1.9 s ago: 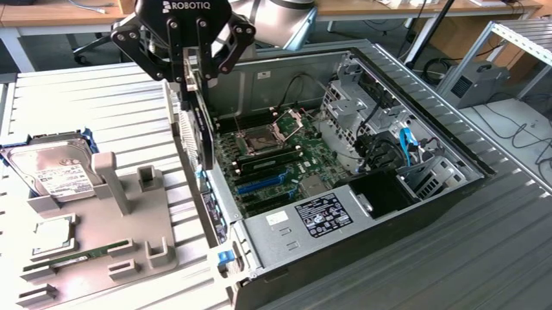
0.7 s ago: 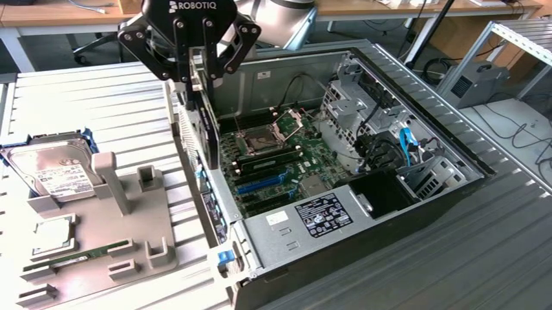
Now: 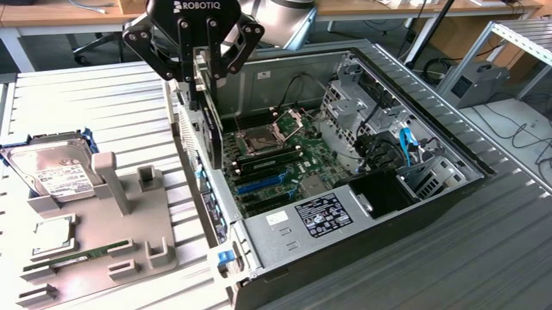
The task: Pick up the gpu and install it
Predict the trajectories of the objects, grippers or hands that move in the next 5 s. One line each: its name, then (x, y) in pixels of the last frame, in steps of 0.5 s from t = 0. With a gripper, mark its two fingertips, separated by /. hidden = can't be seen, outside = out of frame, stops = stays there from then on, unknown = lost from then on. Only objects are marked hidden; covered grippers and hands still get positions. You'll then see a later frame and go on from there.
graphics card: (207, 115) (210, 115) (213, 115) (214, 116) (215, 116) (215, 116) (216, 116) (218, 116) (221, 116) stops
gripper: (211, 104)/(197, 106) (215, 104)/(201, 106) (217, 104)/(203, 106) (218, 104)/(204, 106) (219, 104)/(205, 106) (219, 105)/(206, 107) (220, 105)/(206, 107) (221, 105)/(207, 107) (224, 104)/(210, 106) (227, 104)/(213, 106) (229, 104)/(215, 106)

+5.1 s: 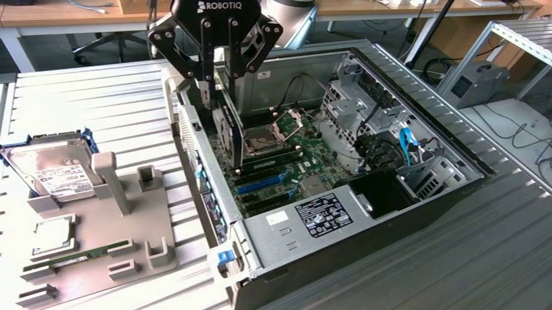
graphics card: (225, 115) (228, 114) (231, 114) (234, 113) (236, 113) (238, 112) (241, 112) (242, 111) (248, 110) (252, 110) (256, 109)
gripper: (229, 104)/(215, 106) (230, 103)/(217, 105) (234, 103)/(221, 104) (236, 102)/(223, 104) (238, 102)/(225, 104) (240, 101)/(227, 103) (242, 101)/(229, 103) (245, 101)/(232, 103) (249, 100)/(236, 102) (253, 99)/(240, 101) (257, 99)/(244, 100)

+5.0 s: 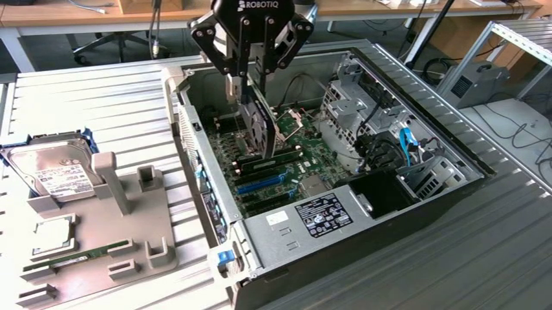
graphics card: (256, 109) (258, 109) (260, 109) (262, 108) (264, 108) (267, 108) (268, 107) (269, 107) (272, 107) (275, 106) (277, 106)
gripper: (257, 99)/(244, 100) (259, 98)/(247, 100) (261, 98)/(249, 100) (263, 97)/(250, 99) (265, 97)/(253, 99) (266, 97)/(254, 99) (268, 96)/(256, 98) (269, 96)/(257, 98) (271, 96)/(259, 98) (274, 95)/(262, 97) (276, 95)/(264, 97)

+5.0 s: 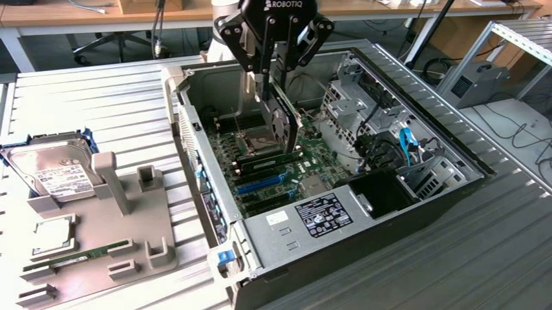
graphics card: (277, 106) (279, 106) (280, 106) (281, 106) (282, 107) (284, 106) (287, 106) (291, 105) (293, 105) stops
gripper: (276, 95)/(264, 97) (278, 95)/(266, 97) (280, 95)/(268, 96) (280, 95)/(269, 96) (281, 96)/(269, 98) (282, 96)/(271, 98) (286, 95)/(275, 97) (291, 94)/(280, 96) stops

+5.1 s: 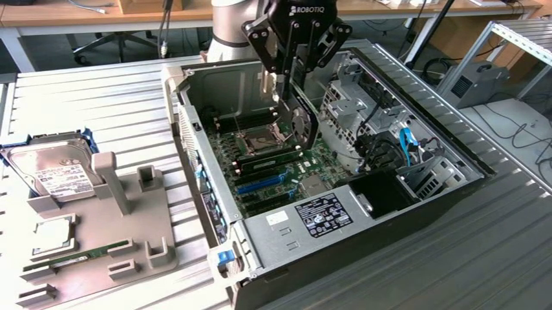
graphics card: (297, 105) (298, 104) (300, 104) (301, 104) (303, 103) (307, 103) (310, 103) (313, 102) stops
gripper: (295, 94)/(284, 96) (297, 94)/(286, 96) (299, 94)/(288, 95) (300, 93)/(289, 95) (302, 93)/(291, 95) (303, 93)/(293, 95) (308, 92)/(297, 94) (312, 92)/(301, 93) (314, 92)/(304, 93) stops

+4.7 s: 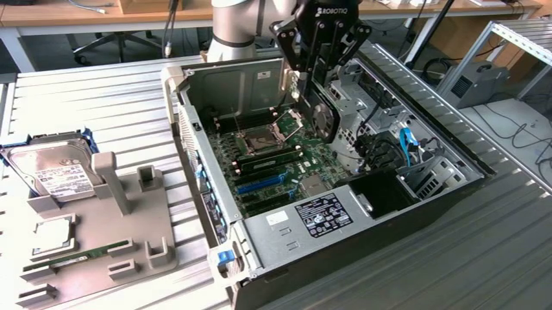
graphics card: (317, 102) (316, 99) (315, 96) (314, 95) (312, 95) (311, 94) (310, 94) stops

